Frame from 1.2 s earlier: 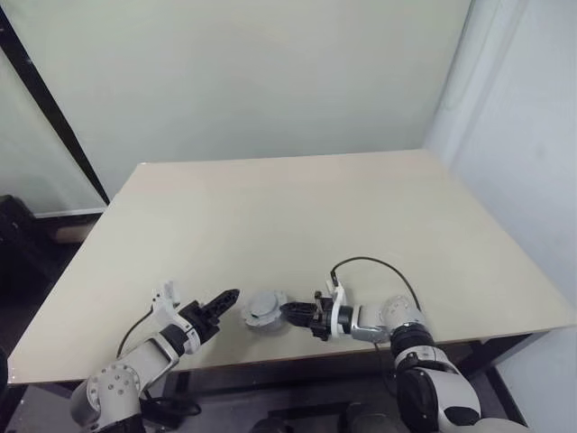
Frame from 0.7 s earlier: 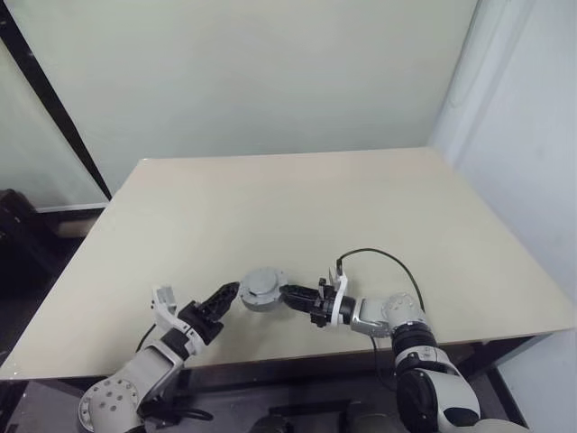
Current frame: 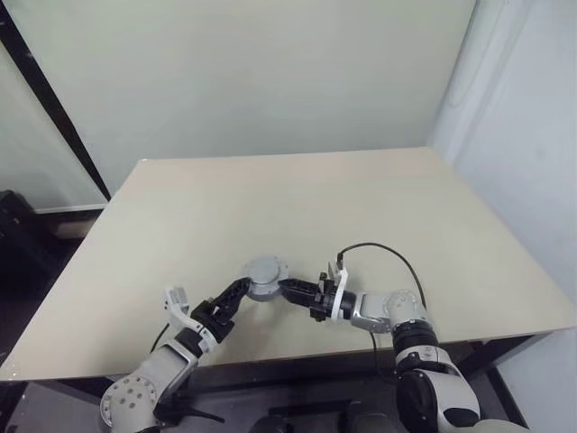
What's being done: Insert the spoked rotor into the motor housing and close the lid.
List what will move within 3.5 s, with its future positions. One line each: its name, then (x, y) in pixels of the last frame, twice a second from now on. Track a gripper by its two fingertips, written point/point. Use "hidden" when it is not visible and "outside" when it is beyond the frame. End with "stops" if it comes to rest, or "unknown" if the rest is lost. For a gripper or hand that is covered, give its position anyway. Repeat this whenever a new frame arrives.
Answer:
grey round motor housing: (265, 278) (262, 283) (260, 285) (259, 282) (252, 283) (214, 278) (204, 279) (201, 285)
left gripper: (250, 279)/(243, 292) (255, 277)/(247, 294) (263, 270)/(254, 294) (261, 267)/(253, 290) (253, 269)/(247, 291) (222, 266)/(207, 283) (213, 262)/(195, 283) (197, 265)/(183, 290)
right gripper: (278, 282)/(282, 290) (275, 287)/(279, 296) (273, 290)/(277, 299) (273, 285)/(278, 295) (278, 269)/(282, 275) (286, 268)/(264, 292) (284, 276)/(264, 305) (287, 277)/(267, 305)

